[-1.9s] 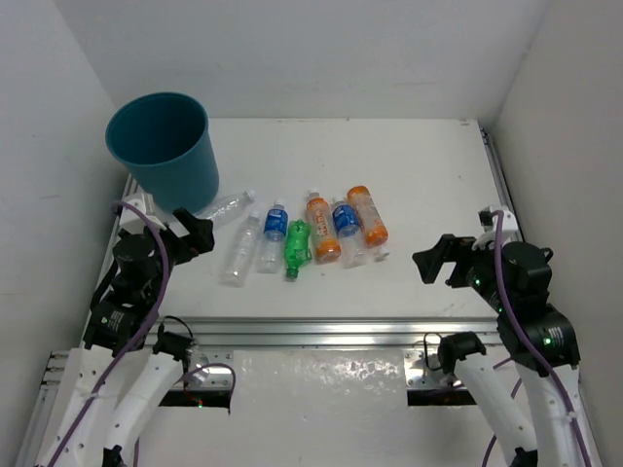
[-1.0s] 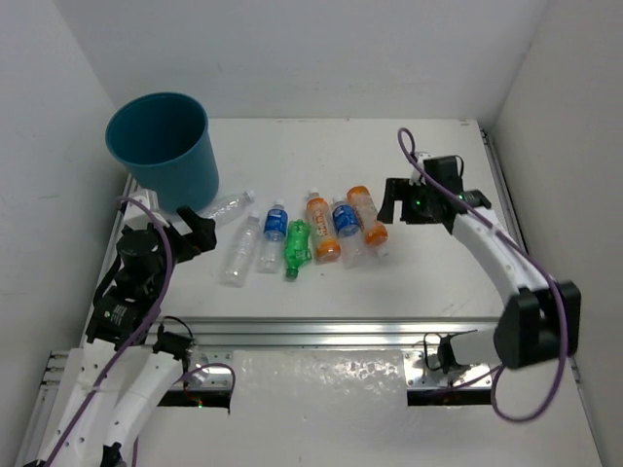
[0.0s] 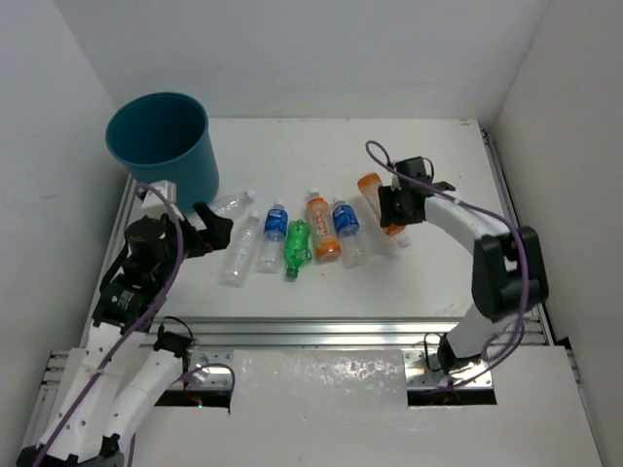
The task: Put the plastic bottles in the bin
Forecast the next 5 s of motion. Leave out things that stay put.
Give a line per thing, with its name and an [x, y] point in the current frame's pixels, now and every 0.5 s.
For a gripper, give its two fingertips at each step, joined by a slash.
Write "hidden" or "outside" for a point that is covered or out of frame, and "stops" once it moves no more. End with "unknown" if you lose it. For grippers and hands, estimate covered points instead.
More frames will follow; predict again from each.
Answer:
orange-label bottle: [383, 207] [359, 198] [342, 189] [238, 118] [157, 130] hidden hidden hidden hidden hidden hidden
blue-label bottle: [348, 232] [348, 232] [348, 232] [348, 232] [348, 232] [348, 232] [361, 233] [367, 208] [346, 213] [240, 122] [144, 110]
robot's left gripper: [200, 228]/[233, 222] [320, 199]/[346, 209] [340, 184]/[356, 192] [200, 90]/[216, 78] [87, 103]/[107, 78] [95, 115]/[125, 84] [135, 161]/[169, 139] [294, 203]/[321, 208] [341, 203]/[359, 216] [290, 137]/[302, 135] [85, 86]/[99, 72]
robot's right gripper: [384, 221]/[400, 219] [354, 211]/[363, 204] [349, 239]/[353, 229] [365, 238]/[387, 220] [362, 241]/[387, 231] [352, 240]/[380, 236] [354, 239]/[369, 236] [364, 226]/[378, 218] [353, 249]/[359, 235] [361, 241]/[383, 221] [367, 240]/[394, 226]

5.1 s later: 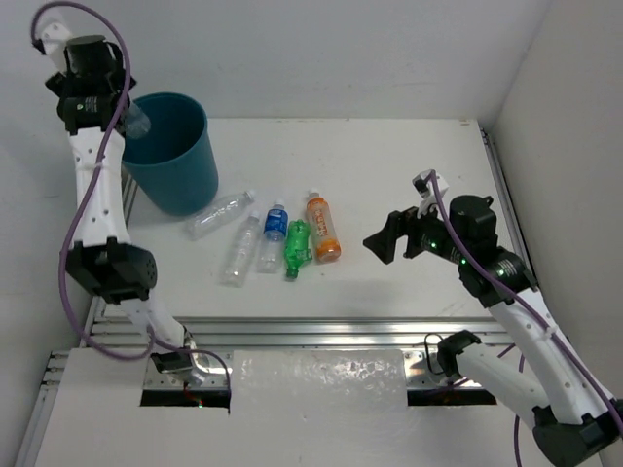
blue-label bottle: [129, 113] [155, 156] [156, 157] [156, 157] [156, 157] [156, 157] [156, 157] [155, 162] [155, 162] hidden hidden
orange-label bottle: [322, 227] [322, 227] [326, 225] [361, 217] [356, 209] [321, 164] [154, 102] [162, 145] [165, 151] stops
green bottle: [297, 248] [297, 248] [297, 248] [297, 248] [297, 248] [297, 248] [297, 248] [297, 248] [298, 248] [309, 250] [342, 260]
robot's left gripper: [91, 101]/[112, 80] [129, 116]/[162, 92] [160, 181]/[194, 163] [247, 186]/[282, 184] [339, 201]/[361, 212] [330, 166]/[341, 167] [103, 80]/[117, 66] [107, 110]/[140, 83] [151, 167]/[187, 148] [163, 180]/[199, 165] [189, 186]/[222, 175]
robot's right gripper: [365, 240]/[392, 226] [337, 229]/[365, 227] [322, 233]/[340, 231] [357, 236]/[371, 234] [355, 233]/[363, 223] [353, 240]/[373, 223] [365, 250]/[391, 242] [340, 264]/[368, 263] [295, 236]/[324, 233] [297, 240]/[317, 239] [335, 261]/[353, 259]

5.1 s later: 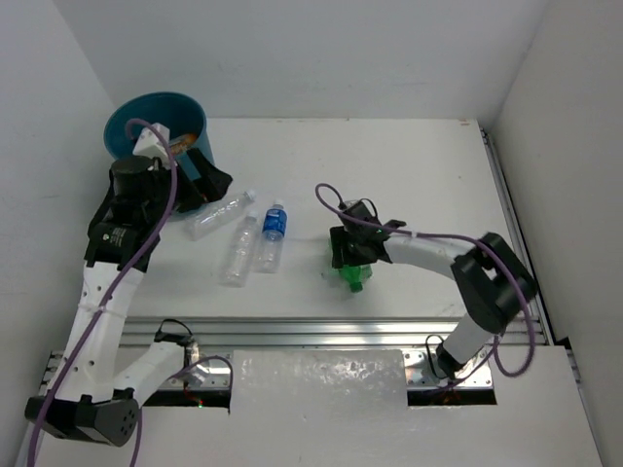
green bottle: [348, 262] [347, 236] [348, 244] [317, 210] [169, 95] [154, 132] [161, 141] stops
blue-label bottle: [273, 237] [273, 237] [275, 237] [275, 237] [275, 237] [275, 237] [275, 237] [274, 237] [315, 242] [351, 205] [348, 222]
robot's left gripper: [200, 189]/[231, 179] [296, 216]/[317, 221] [345, 221]/[355, 226] [321, 188]/[337, 189] [135, 79]/[155, 62] [128, 108]/[157, 83] [122, 181]/[155, 156] [129, 202]/[159, 177] [149, 194]/[180, 174] [294, 206]/[323, 212] [348, 209]/[361, 215]
robot's right gripper: [335, 262]/[353, 259] [334, 241]/[349, 230] [333, 253]/[344, 238] [340, 249]/[364, 227] [367, 243]/[398, 226] [363, 251]/[393, 233] [310, 248]/[342, 246] [265, 228]/[297, 226] [310, 260]/[323, 258] [343, 227]/[356, 221] [340, 252]/[348, 239]

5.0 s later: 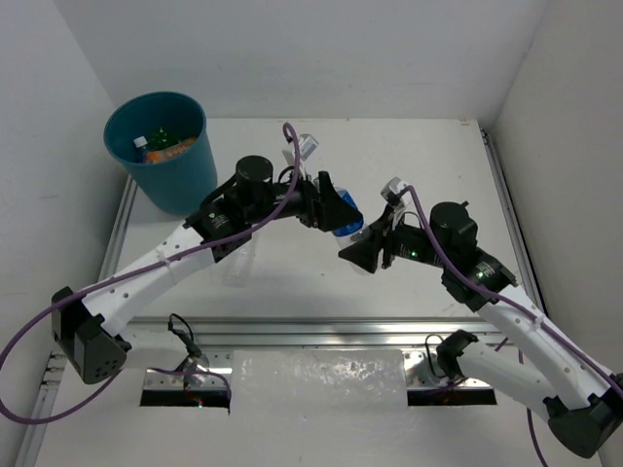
blue-label bottle: [349, 224] [266, 159] [151, 105] [177, 127] [184, 120] stops
clear bottle: [241, 250] [241, 250] [241, 250] [241, 250] [241, 250] [242, 249] [231, 207] [203, 130] [143, 98] [159, 137] [159, 137]
robot's left gripper: [344, 208]/[361, 215] [226, 96]/[242, 87] [108, 108]/[137, 82] [153, 149]/[191, 129] [227, 230]/[264, 226] [233, 254]/[265, 249] [255, 263]/[267, 262] [233, 171]/[248, 166] [123, 102]/[135, 91] [124, 124]/[155, 101] [251, 145]/[289, 150]
robot's right gripper: [341, 251]/[349, 238] [358, 244]/[386, 227] [369, 257]/[398, 242] [342, 265]/[370, 259] [332, 261]/[360, 255] [340, 267]/[367, 260] [343, 271]/[370, 263] [345, 271]/[371, 262] [347, 272]/[374, 261] [347, 274]/[373, 262] [353, 275]/[380, 262]

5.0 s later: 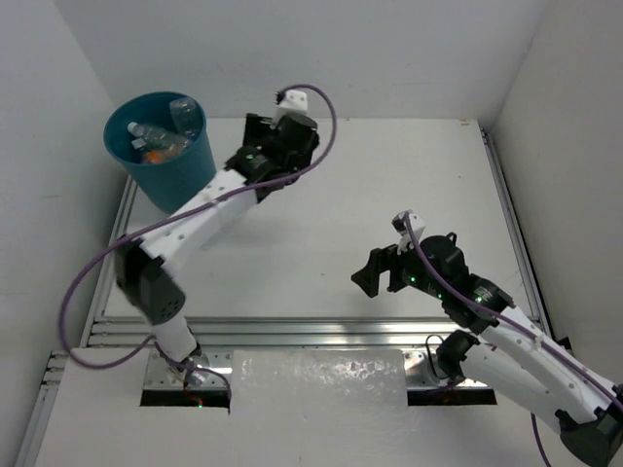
clear bottle: hidden [224, 211] [226, 212] [234, 222] [237, 204] [216, 124] [143, 104] [149, 128] [152, 133] stops
robot's left gripper: [251, 145]/[289, 150] [234, 185]/[262, 196] [234, 197]/[262, 208] [231, 202]/[251, 208] [255, 208]/[272, 212] [224, 97]/[246, 92] [80, 77]/[97, 60] [104, 107]/[127, 85] [110, 102]/[139, 76] [155, 198]/[190, 179] [143, 233]/[178, 215]
robot's right gripper: [353, 275]/[380, 262] [365, 280]/[392, 265] [364, 281]/[392, 266] [364, 282]/[390, 267] [363, 281]/[390, 266] [363, 278]/[390, 263] [366, 275]/[394, 259] [365, 271]/[394, 256] [362, 271]/[390, 255] [408, 246]/[447, 239] [442, 251]/[485, 248]

